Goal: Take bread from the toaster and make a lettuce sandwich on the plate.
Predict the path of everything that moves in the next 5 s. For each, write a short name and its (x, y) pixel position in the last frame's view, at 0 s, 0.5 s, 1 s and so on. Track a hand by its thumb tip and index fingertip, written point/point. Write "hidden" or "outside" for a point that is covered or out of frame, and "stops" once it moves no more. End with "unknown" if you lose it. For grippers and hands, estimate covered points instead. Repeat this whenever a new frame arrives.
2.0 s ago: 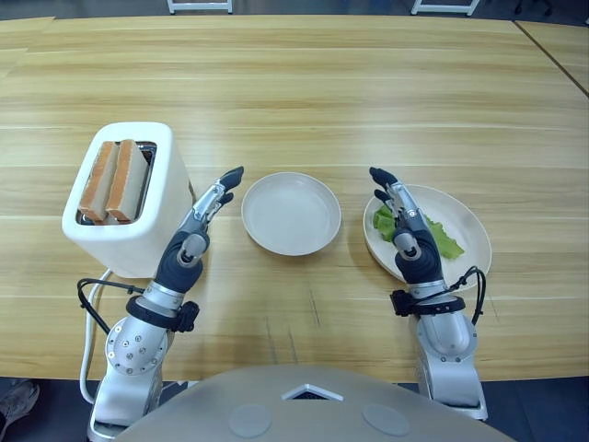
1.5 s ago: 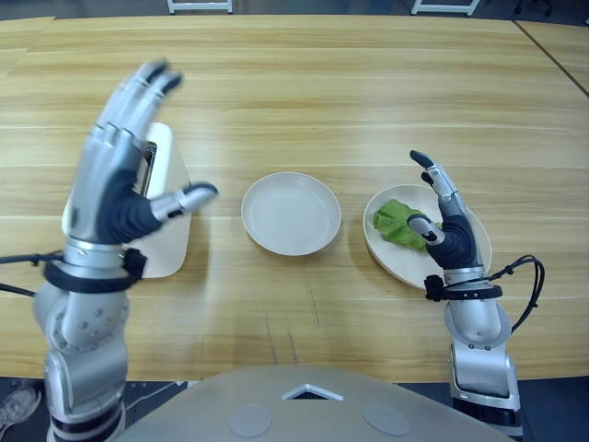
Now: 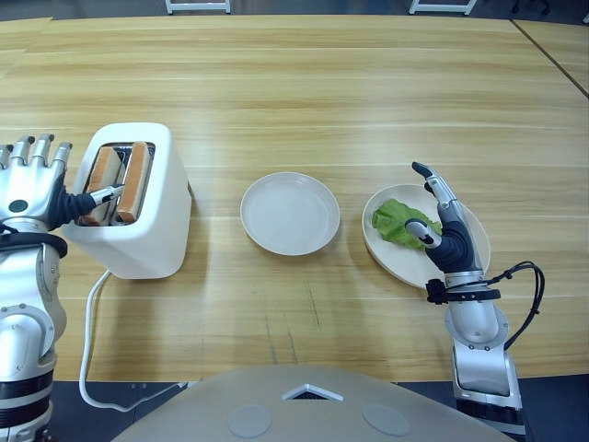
slice of white bread: (107, 189) (98, 177) (63, 114) (176, 129) (299, 172) (306, 229) (305, 249) stops
green lettuce leaf: (414, 229) (414, 229) (414, 229) (415, 228) (414, 226) (410, 217) (393, 212) (340, 220) (306, 235) (306, 239) (306, 242)
small round plate: (291, 214) (291, 214) (291, 214) (291, 214) (293, 215) (304, 226) (304, 246) stops
left robot hand: (123, 188)/(69, 147) (103, 171)/(79, 153) (53, 98)/(31, 87) (172, 109)/(156, 97) (301, 151)/(291, 138) (304, 215)/(299, 202) (314, 238)/(320, 206) (250, 186)/(218, 96) (128, 160)/(74, 108) (137, 168)/(97, 128) (154, 167)/(127, 136)
right robot hand: (406, 224)/(412, 164) (403, 225)/(409, 165) (397, 229)/(420, 172) (404, 234)/(420, 198) (414, 236)/(417, 219) (417, 224)/(418, 210) (400, 217)/(398, 203) (348, 225)/(344, 210) (313, 241)/(310, 221) (312, 247)/(311, 208) (317, 249)/(318, 193)

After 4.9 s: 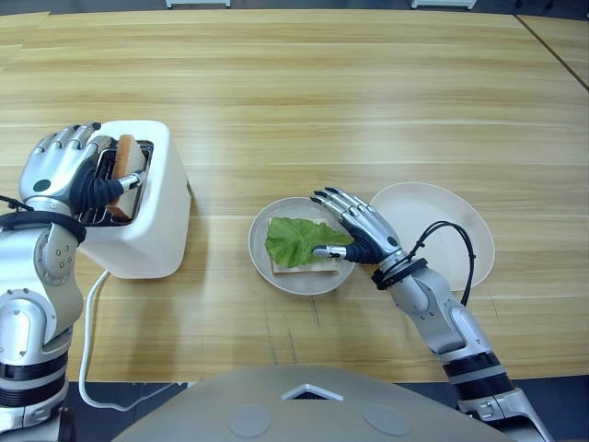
slice of white bread: (305, 247) (305, 247) (305, 247) (305, 247) (305, 247) (305, 247) (304, 245) (300, 239) (298, 235) (299, 234) (294, 201)
slice of white bread: (130, 182) (180, 152) (229, 122) (265, 141) (291, 191) (305, 224) (305, 236) (297, 232) (295, 227) (297, 224) (291, 192)
green lettuce leaf: (306, 242) (306, 242) (306, 242) (306, 242) (306, 242) (306, 242) (305, 240) (302, 234) (301, 230) (301, 230) (296, 197)
small round plate: (304, 246) (304, 246) (304, 246) (304, 246) (304, 246) (304, 246) (303, 244) (299, 238) (297, 234) (298, 234) (293, 200)
left robot hand: (144, 175)/(115, 144) (194, 136)/(176, 107) (243, 97)/(237, 71) (277, 111)/(278, 92) (302, 160)/(306, 150) (316, 193)/(320, 187) (314, 208)/(316, 200) (323, 191)/(326, 150) (317, 210)/(324, 148) (256, 305)/(258, 295) (262, 262)/(259, 253)
right robot hand: (312, 251)/(311, 198) (335, 239)/(345, 171) (359, 226)/(379, 144) (355, 253)/(364, 168) (334, 306)/(318, 225) (322, 323)/(296, 246) (310, 313)/(288, 244) (293, 296)/(277, 238) (302, 297)/(292, 258) (329, 319)/(325, 311) (306, 268)/(303, 259)

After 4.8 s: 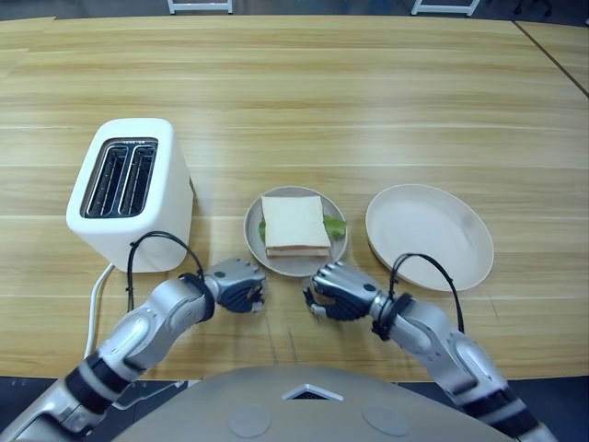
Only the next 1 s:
slice of white bread: (297, 232) (288, 155) (288, 155)
slice of white bread: (294, 223) (285, 145) (285, 145)
green lettuce leaf: (300, 227) (290, 150) (290, 150)
small round plate: (296, 231) (287, 154) (287, 154)
left robot hand: (262, 305)/(260, 295) (262, 199)/(256, 192) (268, 214)/(263, 163)
right robot hand: (312, 308)/(308, 300) (296, 206)/(296, 197) (339, 229)/(346, 169)

